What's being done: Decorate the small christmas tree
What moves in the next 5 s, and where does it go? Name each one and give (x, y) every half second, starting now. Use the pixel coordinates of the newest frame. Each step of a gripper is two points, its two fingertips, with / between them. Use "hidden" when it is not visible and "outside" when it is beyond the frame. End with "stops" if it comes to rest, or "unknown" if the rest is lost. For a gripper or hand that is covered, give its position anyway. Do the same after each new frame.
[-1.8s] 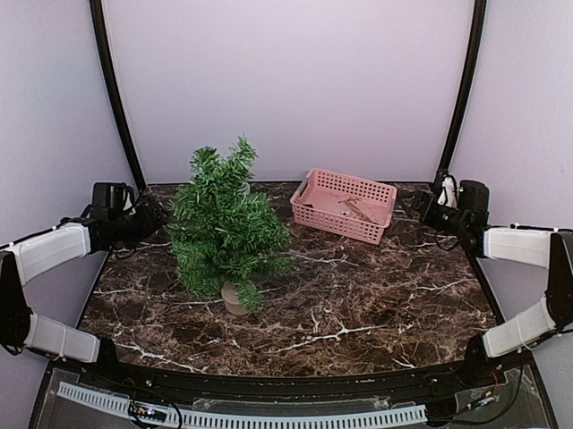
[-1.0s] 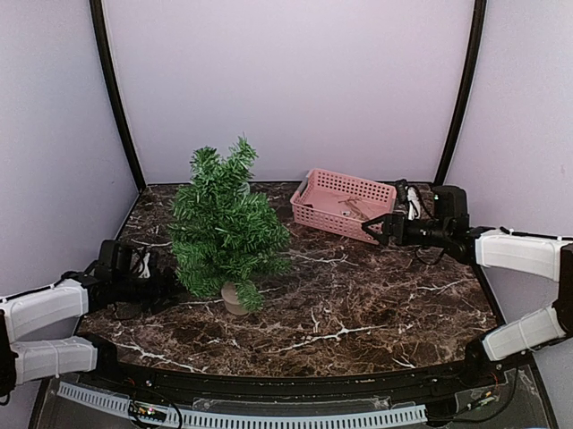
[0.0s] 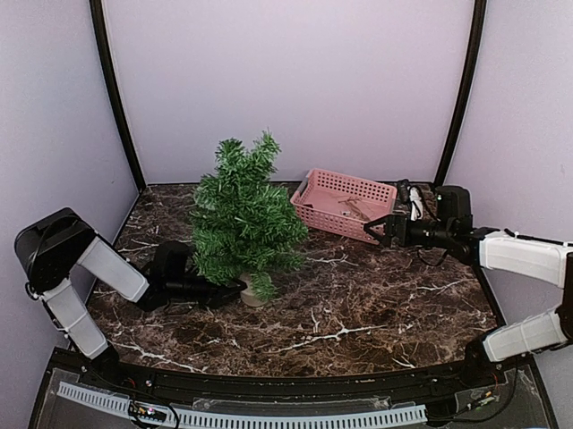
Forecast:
small green christmas tree: (247, 221) (261, 215) (268, 212) stops
thin wire string lights: (347, 208) (347, 208) (347, 208) (347, 208) (347, 208) (350, 197) (370, 165) (393, 123) (407, 92) (415, 80) (421, 74)
robot's left gripper: (239, 295)/(245, 287) (253, 281)/(258, 273) (230, 259)/(244, 245) (202, 250)/(223, 236) (198, 247)/(222, 236) (194, 231)/(218, 222) (186, 204)/(211, 202) (196, 172)/(217, 180) (201, 136)/(222, 154) (306, 148)/(327, 181) (383, 168)/(401, 190)
robot's right gripper: (365, 227)/(384, 227) (367, 227)/(387, 226) (382, 175)/(404, 176) (345, 193)/(364, 190) (331, 205)/(343, 202) (344, 190)/(345, 190) (383, 116)/(383, 116) (410, 65)/(411, 65) (436, 21)/(436, 21) outside outside

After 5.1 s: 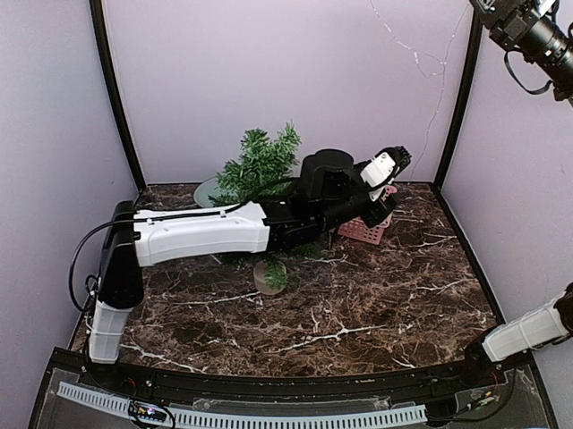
thin wire string lights: (422, 73) (423, 75) (424, 77) (424, 78) (428, 87) (428, 110) (408, 146) (376, 171) (356, 179) (352, 183) (352, 183)
robot's left gripper: (387, 174)/(404, 194) (396, 192)/(407, 205) (397, 192)/(404, 200) (404, 193)/(408, 199) (413, 190)/(413, 191) (438, 169)/(438, 170) (370, 253)/(370, 254) (333, 287)/(335, 291) (314, 246)/(325, 271) (341, 218)/(359, 243) (359, 201)/(371, 213)
robot's right gripper: outside outside outside outside outside (444, 2)/(444, 2) (418, 57)/(418, 56) (395, 95)/(395, 95) (386, 116)/(386, 116) (385, 125)/(385, 125) (384, 129)/(383, 128)

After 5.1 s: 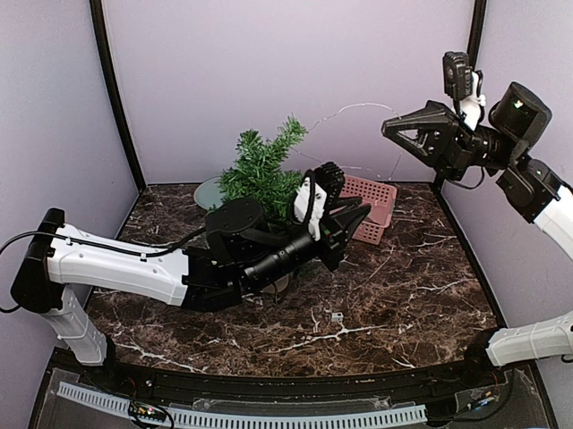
thin wire string lights: (352, 183) (348, 184) (332, 174) (344, 179) (357, 180) (353, 185) (366, 195) (375, 198) (369, 196) (349, 182) (330, 168)
robot's left gripper: (362, 201)/(369, 207) (332, 219)/(333, 219) (246, 204)/(247, 204) (316, 237)/(316, 237) (354, 245)/(362, 259) (279, 225)/(295, 251) (300, 202)/(324, 225) (333, 195)/(353, 211) (355, 189)/(362, 196) (333, 160)/(334, 160) (290, 126)/(291, 126)
robot's right gripper: (385, 129)/(385, 129) (388, 124)/(388, 123) (389, 115)/(389, 115) (378, 114)/(378, 113) (405, 115)/(404, 114) (410, 134)/(409, 133) (426, 145)/(424, 144) (432, 152)/(431, 151) (430, 158)/(429, 157) (429, 170)/(428, 169) (416, 157)/(416, 156)

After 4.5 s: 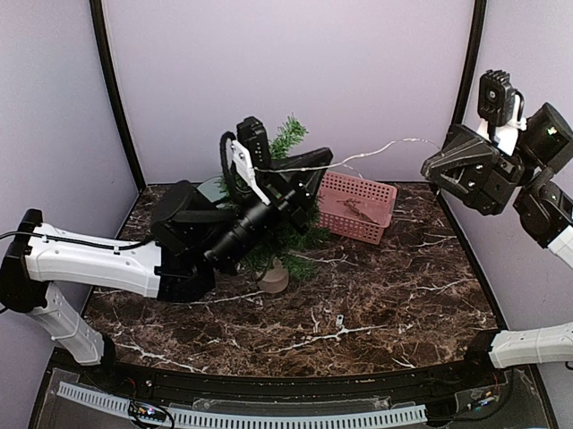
thin wire string lights: (349, 182) (330, 168) (312, 154) (292, 154) (282, 165) (280, 173) (276, 174) (280, 187) (288, 193) (287, 177) (287, 175)
robot's left gripper: (328, 152)/(328, 152) (289, 127)/(289, 127) (245, 148)/(246, 149) (229, 171)/(230, 172) (223, 170)/(223, 170) (217, 190)/(217, 190) (216, 179)/(217, 179) (222, 186)/(223, 186) (225, 193)/(225, 193) (226, 184)/(226, 184) (225, 174)/(225, 174)
robot's right gripper: (428, 171)/(427, 170) (415, 152)/(414, 151) (360, 92)/(360, 91) (322, 83)/(322, 83) (305, 104)/(306, 104) (301, 115)/(302, 115) (301, 118)/(302, 118) (310, 141)/(311, 141) (322, 158)/(322, 157) (320, 123)/(321, 123) (306, 129)/(307, 129)

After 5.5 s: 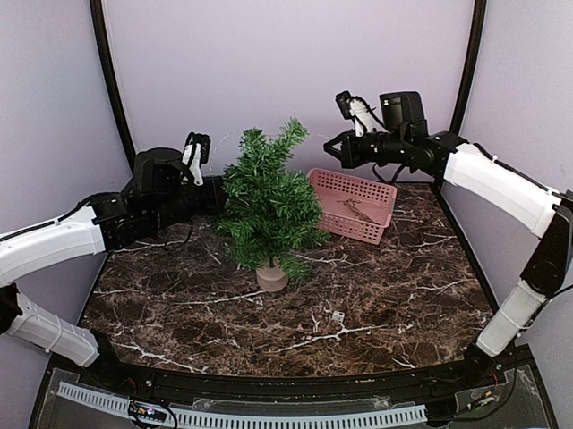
thin wire string lights: (288, 189) (288, 193) (287, 196) (286, 198) (287, 200) (288, 201) (287, 202) (286, 203) (286, 202) (281, 206) (279, 207)
robot's left gripper: (232, 186)/(232, 186) (232, 194)/(234, 194) (214, 189)/(228, 189) (195, 187)/(209, 188) (198, 188)/(207, 190) (225, 207)/(230, 213) (232, 203)/(236, 208) (233, 202)/(236, 205) (241, 206)/(241, 206) (250, 208)/(250, 209) (220, 200)/(226, 205)
robot's right gripper: (325, 148)/(326, 148) (329, 163)/(330, 163) (327, 177)/(328, 177) (327, 179)/(327, 178) (329, 178)/(329, 177) (327, 180)/(328, 180) (324, 184)/(324, 184) (322, 188)/(323, 187) (318, 179)/(318, 179) (301, 190)/(302, 190) (302, 192)/(302, 192)

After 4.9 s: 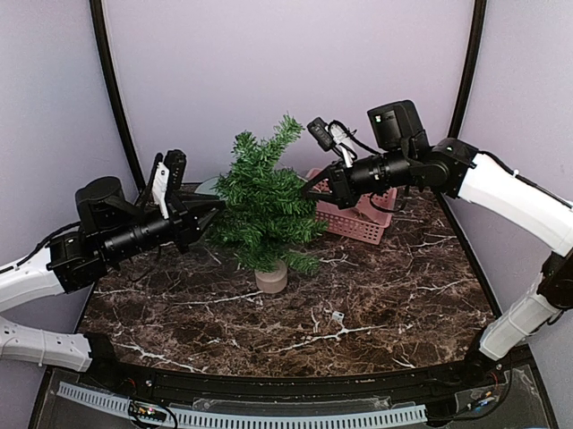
thin wire string lights: (279, 207) (279, 207) (279, 207) (277, 209) (273, 210) (270, 211) stops
robot's left gripper: (219, 200)/(224, 205) (237, 208)/(244, 214) (239, 203)/(240, 203) (249, 211)/(249, 211) (257, 207)/(258, 208) (264, 205)/(264, 206) (266, 210)/(266, 211) (254, 202)/(258, 206) (235, 201)/(248, 216) (217, 202)/(234, 226) (209, 211)/(226, 237)
robot's right gripper: (302, 192)/(302, 192) (302, 192)/(302, 192) (301, 194)/(301, 193) (298, 197)/(298, 197) (289, 200)/(290, 200) (280, 206)/(281, 206) (277, 218)/(278, 218) (275, 218)/(280, 213) (284, 208)/(301, 191) (342, 217)/(361, 206) (349, 291)/(366, 281)

